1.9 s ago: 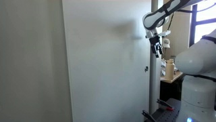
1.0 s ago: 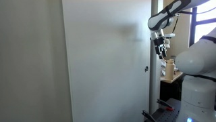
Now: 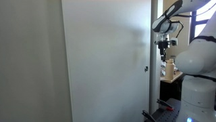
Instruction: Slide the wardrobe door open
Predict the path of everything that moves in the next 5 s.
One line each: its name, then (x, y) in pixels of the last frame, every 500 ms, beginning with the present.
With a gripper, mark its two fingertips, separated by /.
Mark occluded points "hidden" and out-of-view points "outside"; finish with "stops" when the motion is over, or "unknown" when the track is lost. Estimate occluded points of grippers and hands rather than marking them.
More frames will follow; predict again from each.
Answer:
white sliding wardrobe door: (108, 59) (108, 59) (108, 59) (108, 59) (108, 59) (108, 59) (108, 59) (108, 59) (107, 59) (105, 59) (99, 59)
gripper: (164, 62)/(163, 60) (161, 63)/(160, 60) (159, 64)/(158, 61) (157, 65)/(157, 62) (157, 67)/(157, 65) (154, 68)/(154, 65) (152, 66)/(152, 63) (151, 64)/(152, 62) (150, 65)/(152, 62) (149, 65)/(151, 63) (148, 65)/(151, 63)

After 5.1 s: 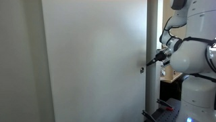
white sliding wardrobe door: (97, 59) (88, 59) (81, 60) (74, 60) (69, 61) (68, 61) (67, 61) (66, 61) stops
gripper: (147, 66)/(151, 63) (148, 66)/(153, 63) (148, 64)/(153, 62) (143, 64)/(147, 61) (138, 66)/(142, 64) (136, 67)/(141, 64) (135, 67)/(140, 65) (133, 67)/(138, 65) (133, 68)/(139, 66) (130, 67)/(135, 65) (125, 68)/(130, 68)

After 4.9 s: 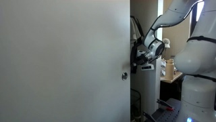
white sliding wardrobe door: (65, 61) (64, 61) (61, 61) (57, 61) (54, 61) (53, 61) (55, 61) (56, 61) stops
gripper: (126, 68)/(131, 67) (122, 69)/(128, 69) (118, 71)/(124, 71) (113, 74)/(121, 74) (113, 76)/(121, 76) (113, 76)/(121, 76) (113, 77)/(121, 77) (111, 74)/(118, 75) (109, 75)/(115, 76) (113, 74)/(120, 75) (126, 73)/(134, 73)

